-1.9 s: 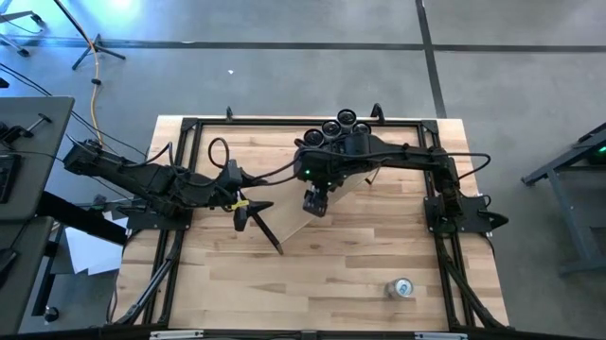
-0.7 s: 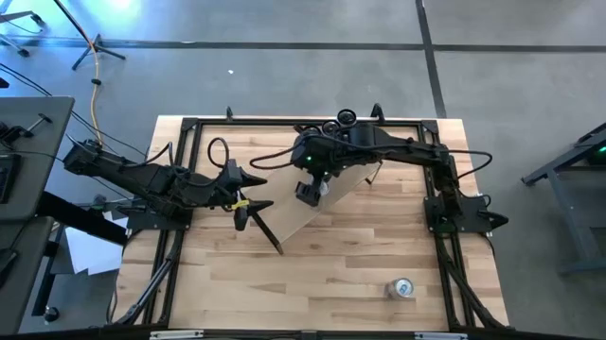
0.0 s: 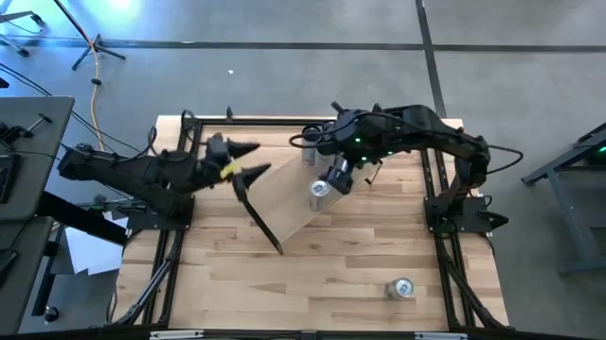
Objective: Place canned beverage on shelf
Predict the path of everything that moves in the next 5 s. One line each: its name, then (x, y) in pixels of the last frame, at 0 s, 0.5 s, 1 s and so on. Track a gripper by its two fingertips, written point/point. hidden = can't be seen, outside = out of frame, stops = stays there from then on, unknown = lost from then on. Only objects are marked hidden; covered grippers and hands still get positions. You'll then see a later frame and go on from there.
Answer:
robot's left gripper: (261, 147)/(270, 164) (272, 120)/(277, 126) (299, 127)/(299, 127) (309, 138)/(309, 138) (311, 140)/(311, 140) (297, 121)/(297, 121) (280, 135)/(280, 135) (275, 159)/(275, 159) (262, 173)/(262, 173) (261, 172)/(261, 172) (262, 177)/(262, 177)
robot's right gripper: (320, 177)/(329, 154) (341, 174)/(356, 150) (342, 173)/(358, 150) (343, 172)/(358, 148) (343, 172)/(358, 148) (343, 172)/(358, 148) (344, 180)/(356, 154) (373, 190)/(384, 168) (368, 193)/(375, 175) (355, 198)/(362, 180) (348, 221)/(348, 220)

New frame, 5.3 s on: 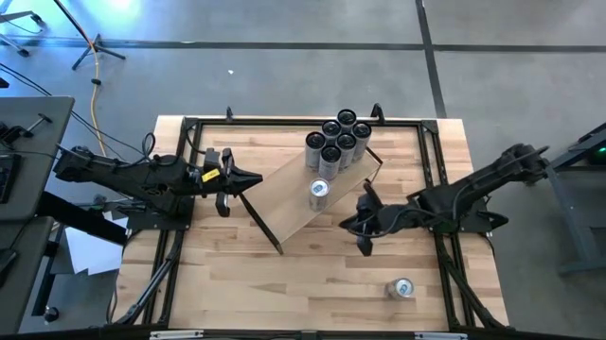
silver can with silver lid: (318, 195) (318, 195) (318, 195) (316, 192) (312, 187) stops
robot's right gripper: (340, 224)/(340, 224) (336, 209)/(336, 209) (327, 209)/(327, 209) (325, 202)/(325, 202) (318, 196)/(318, 196) (316, 193)/(316, 193) (315, 193)/(315, 193) (313, 194)/(313, 194) (318, 203)/(318, 203) (322, 207)/(322, 207) (318, 196)/(318, 196)

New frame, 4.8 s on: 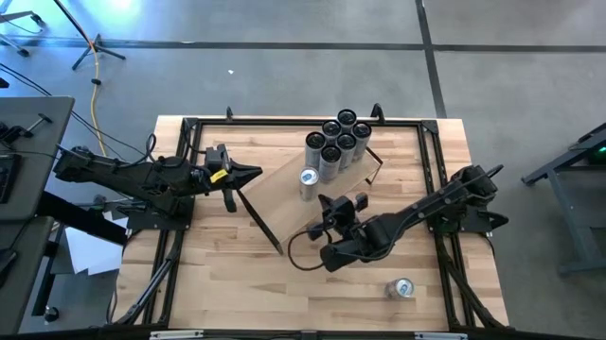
silver can with silver lid: (309, 184) (309, 184) (308, 182) (306, 175) (305, 172) (304, 169) (303, 168) stops
robot's right gripper: (320, 196)/(320, 196) (311, 198)/(311, 198) (310, 191)/(310, 191) (309, 184)/(309, 184) (309, 181)/(309, 181) (306, 179)/(306, 179) (301, 185)/(301, 185) (308, 179)/(308, 179) (307, 176)/(307, 176) (303, 174)/(303, 174) (305, 188)/(305, 188)

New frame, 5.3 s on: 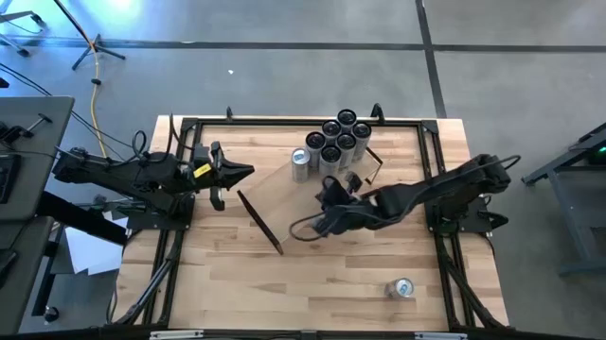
robot's right gripper: (316, 195)/(316, 195) (342, 205)/(342, 205) (346, 198)/(346, 198) (346, 199)/(346, 199) (346, 199)/(346, 199) (346, 199)/(346, 199) (346, 194)/(346, 194) (347, 192)/(347, 192) (347, 192)/(347, 192) (346, 195)/(346, 195) (346, 195)/(347, 189)

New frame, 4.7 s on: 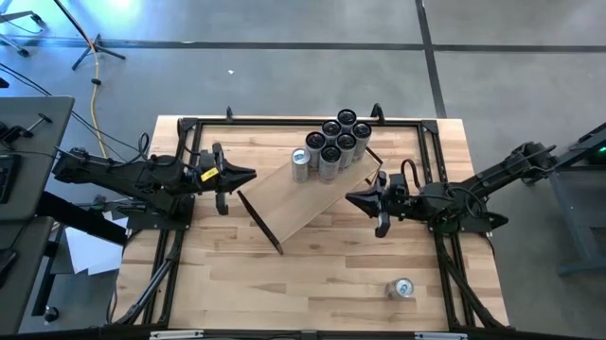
robot's left gripper: (256, 173)/(256, 174) (255, 166)/(257, 178) (254, 161)/(258, 180) (254, 160)/(258, 181) (256, 168)/(257, 185) stops
robot's right gripper: (346, 196)/(346, 196) (346, 196)/(348, 185) (345, 201)/(347, 185) (345, 201)/(347, 185) (343, 205)/(349, 180) (343, 205)/(348, 181) (346, 200)/(350, 177) (350, 194)/(354, 168) (368, 203)/(369, 186) (383, 265)/(394, 251) (409, 286)/(429, 272)

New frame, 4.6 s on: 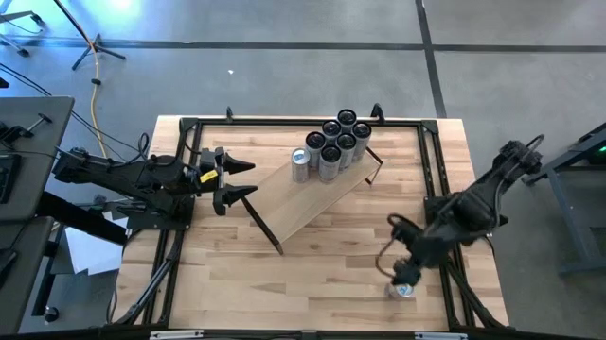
robot's right gripper: (392, 281)/(405, 266) (407, 291)/(428, 277) (394, 292)/(417, 281) (391, 292)/(415, 283) (390, 295)/(413, 284) (390, 297)/(411, 283) (390, 298)/(412, 287) (387, 296)/(409, 284) (388, 296)/(408, 286) stops

